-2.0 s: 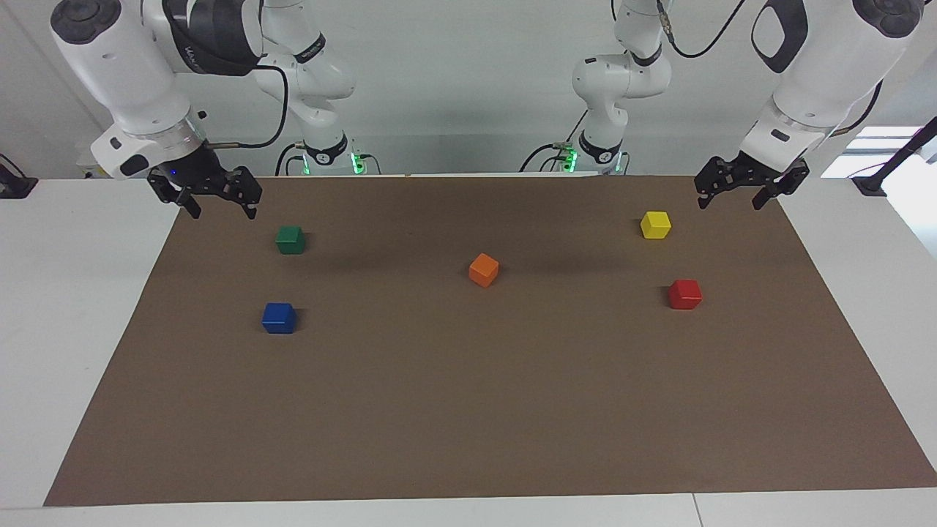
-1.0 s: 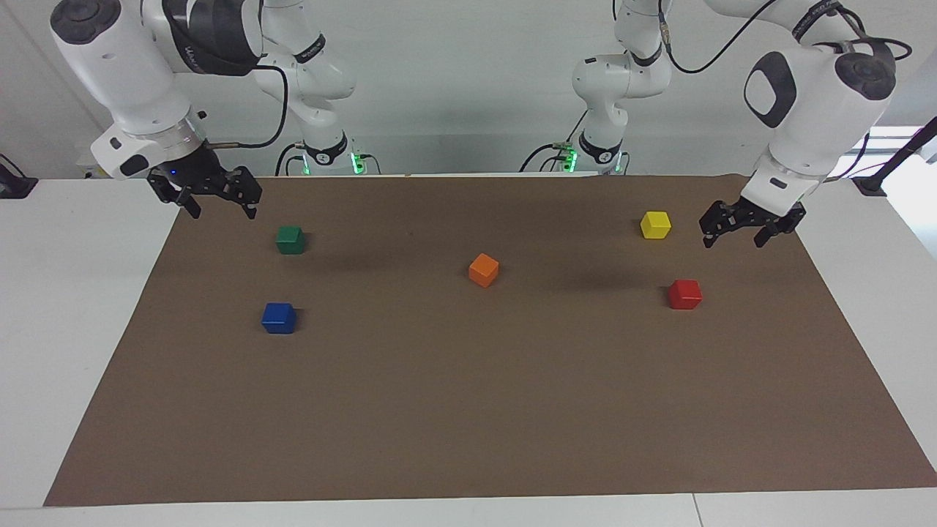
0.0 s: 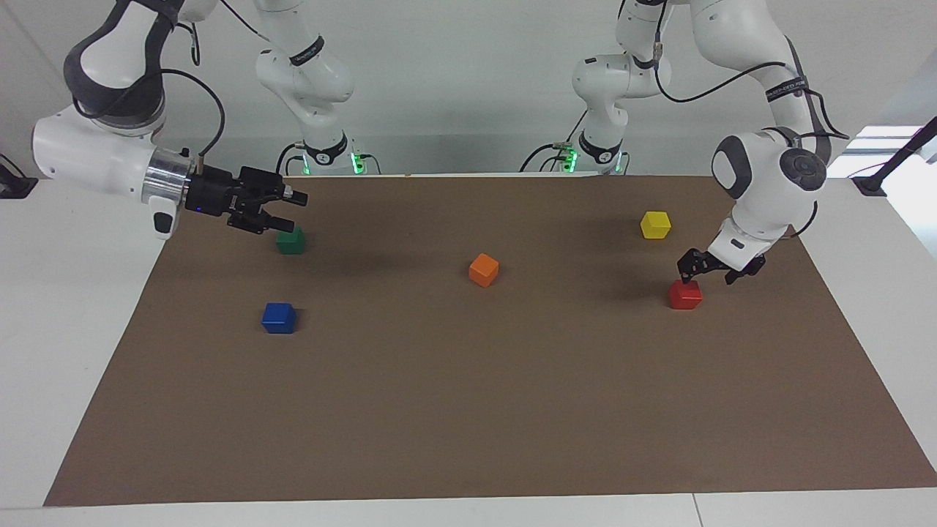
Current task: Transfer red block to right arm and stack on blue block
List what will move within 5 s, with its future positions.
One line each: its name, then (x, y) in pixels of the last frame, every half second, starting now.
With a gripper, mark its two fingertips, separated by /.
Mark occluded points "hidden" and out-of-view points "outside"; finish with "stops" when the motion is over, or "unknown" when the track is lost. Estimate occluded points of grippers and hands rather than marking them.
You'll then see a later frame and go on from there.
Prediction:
red block: (685, 294) (685, 294) (685, 294) (685, 294) (685, 293) (683, 282) (669, 263) (590, 211) (533, 198) (486, 201) (474, 202)
robot's left gripper: (685, 282)/(726, 282) (677, 286)/(716, 283) (670, 296)/(708, 294) (665, 302)/(699, 300) (665, 298)/(698, 297) (665, 295)/(684, 290) (647, 254)/(661, 244) (577, 222)/(582, 205) (515, 210)/(515, 189) (480, 219)/(474, 195) (468, 220)/(461, 196)
robot's right gripper: (294, 226)/(307, 200) (326, 216)/(318, 182) (358, 228)/(331, 197) (387, 223)/(358, 194) (403, 225)/(374, 198) (414, 222)/(385, 196) (423, 222)/(394, 196) (442, 221)/(414, 195) (459, 222)/(433, 196) (475, 220)/(449, 194) (475, 222)/(450, 197)

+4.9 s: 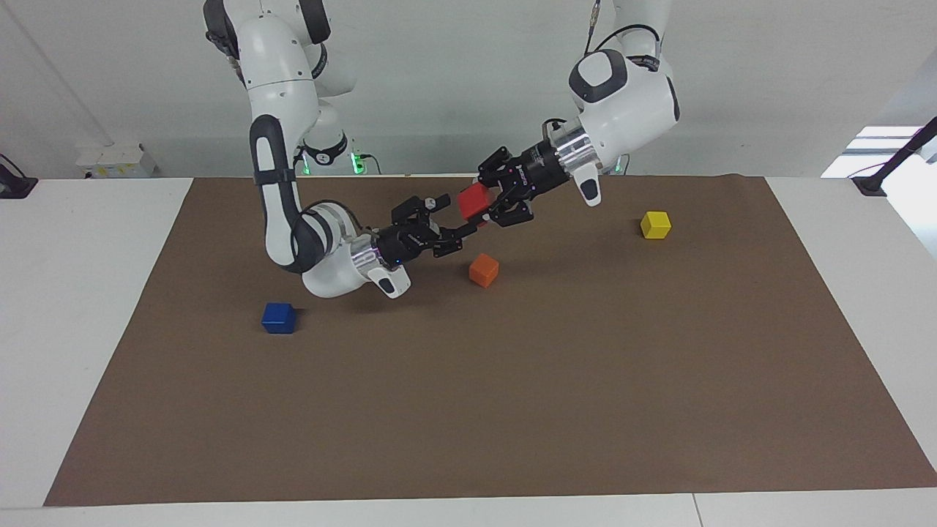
red block: (474, 202) (467, 202) (464, 203) (463, 206) (463, 208) (466, 214) (468, 224) (453, 222) (414, 227) (368, 244) (312, 247)
robot's left gripper: (471, 220)/(464, 197) (461, 221)/(455, 199) (459, 222)/(451, 200) (459, 224)/(451, 203) (459, 224)/(451, 204) (478, 234)/(462, 199) (526, 252)/(507, 219) (575, 252)/(569, 227) (630, 239)/(649, 227) (669, 234)/(709, 232) (695, 219)/(740, 217)
robot's right gripper: (475, 222)/(449, 196) (479, 223)/(455, 197) (479, 225)/(457, 200) (479, 222)/(465, 206) (479, 223)/(465, 206) (479, 228)/(466, 211) (479, 234)/(469, 217) (455, 230)/(456, 213) (392, 248)/(402, 237) (347, 259)/(365, 253) (294, 252)/(318, 251)

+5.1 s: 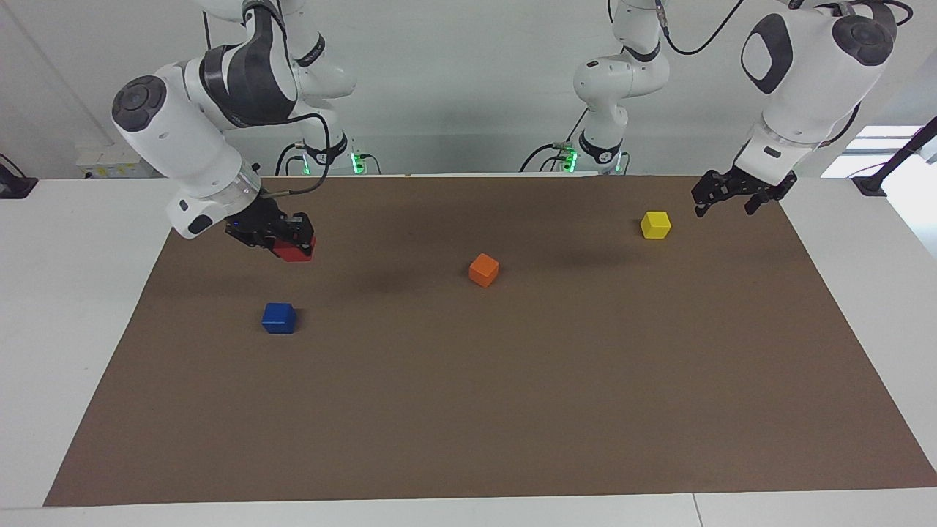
red block: (294, 246) (282, 254) (261, 296) (262, 298) (264, 303) (265, 308) stops
robot's right gripper: (282, 251)/(308, 250) (259, 280)/(286, 279) (247, 304)/(274, 303) (250, 304)/(275, 305) (254, 311)/(278, 312) (254, 316)/(278, 317) (254, 316)/(279, 317) (256, 316)/(280, 317) (256, 316)/(282, 316) (248, 313)/(289, 314) (239, 299)/(283, 299)

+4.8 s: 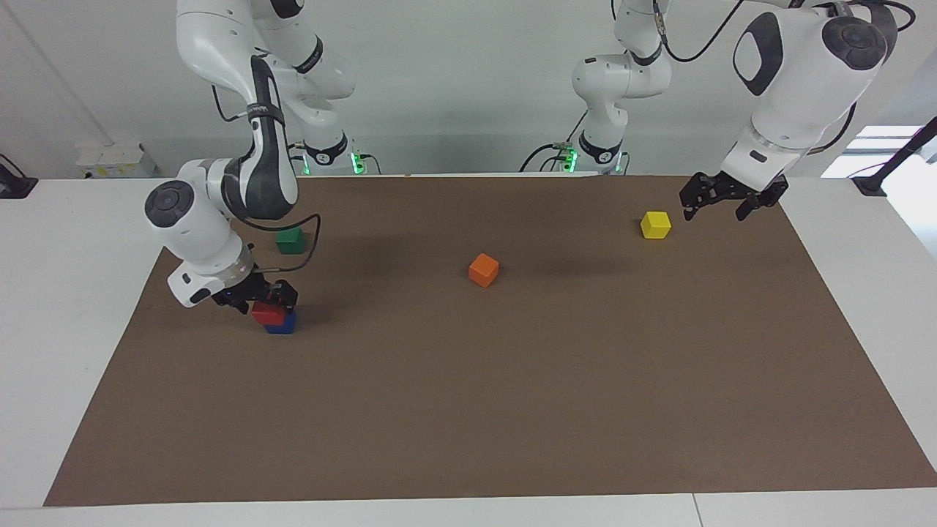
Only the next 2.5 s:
robot's right gripper: (245, 308)/(287, 308) (226, 268)/(273, 267) (205, 219)/(256, 218) (195, 216)/(247, 215) (188, 215)/(241, 215) (187, 215)/(240, 215)

